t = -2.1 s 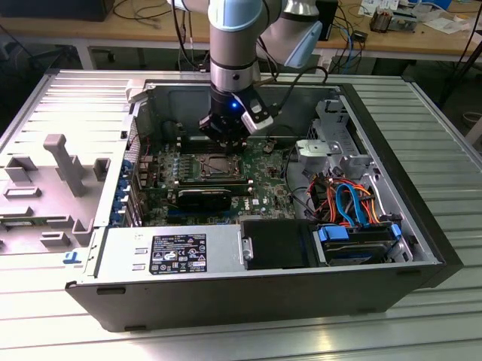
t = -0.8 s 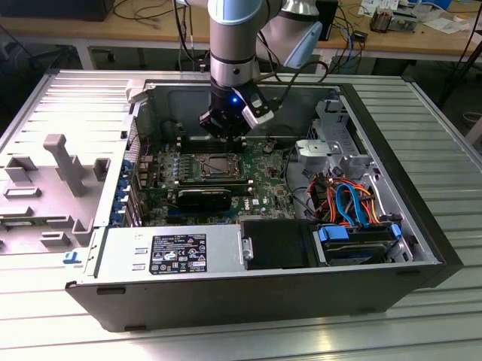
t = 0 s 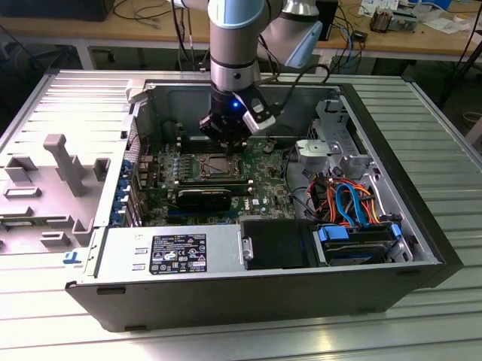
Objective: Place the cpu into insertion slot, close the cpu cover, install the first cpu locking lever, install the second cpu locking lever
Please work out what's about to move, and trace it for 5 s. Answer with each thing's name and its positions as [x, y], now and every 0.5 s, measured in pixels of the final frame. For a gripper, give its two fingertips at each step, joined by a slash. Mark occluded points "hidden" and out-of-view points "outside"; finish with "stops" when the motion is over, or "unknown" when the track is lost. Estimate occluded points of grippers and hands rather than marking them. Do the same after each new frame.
gripper: [229, 153]/[229, 153] [230, 156]/[229, 156] [230, 157]/[229, 157] [230, 160]/[230, 160] [231, 161]/[230, 161] [231, 159]/[231, 159] [231, 158]/[231, 159] [231, 158]/[231, 158] [231, 162]/[231, 162] [232, 166]/[232, 166] [233, 171]/[232, 171]

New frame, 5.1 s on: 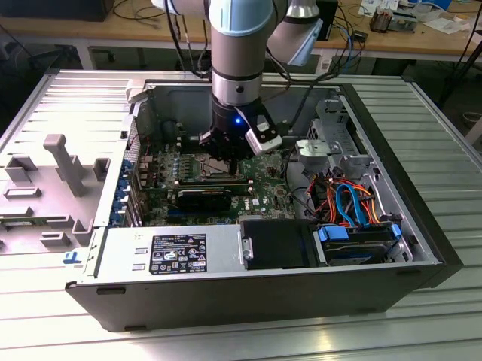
metal cpu locking lever: [214, 168] [214, 168] [214, 168] [214, 168] [213, 170] [213, 173] [213, 175] [212, 177] stops
gripper: [233, 171]/[232, 171] [233, 172]/[233, 172] [233, 171]/[233, 171] [230, 167]/[230, 167] [228, 169]/[227, 169] [225, 171]/[225, 171] [219, 173]/[219, 173] [211, 176]/[210, 177] [201, 177]/[200, 177] [197, 177]/[196, 177] [196, 177]/[196, 177]

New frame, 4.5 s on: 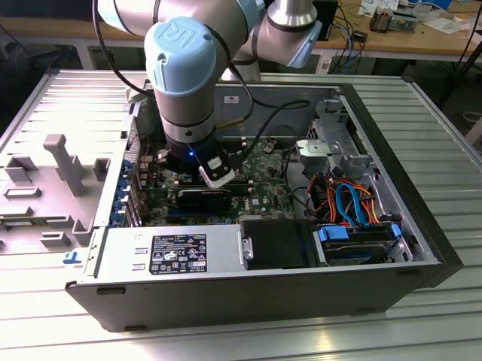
gripper: [197, 177]/[196, 177] [196, 177]/[196, 177] [197, 176]/[197, 176] [197, 178]/[197, 178] [197, 180]/[197, 180] [198, 176]/[198, 176] [210, 171]/[210, 171] [218, 168]/[218, 168] [221, 167]/[221, 167] stops

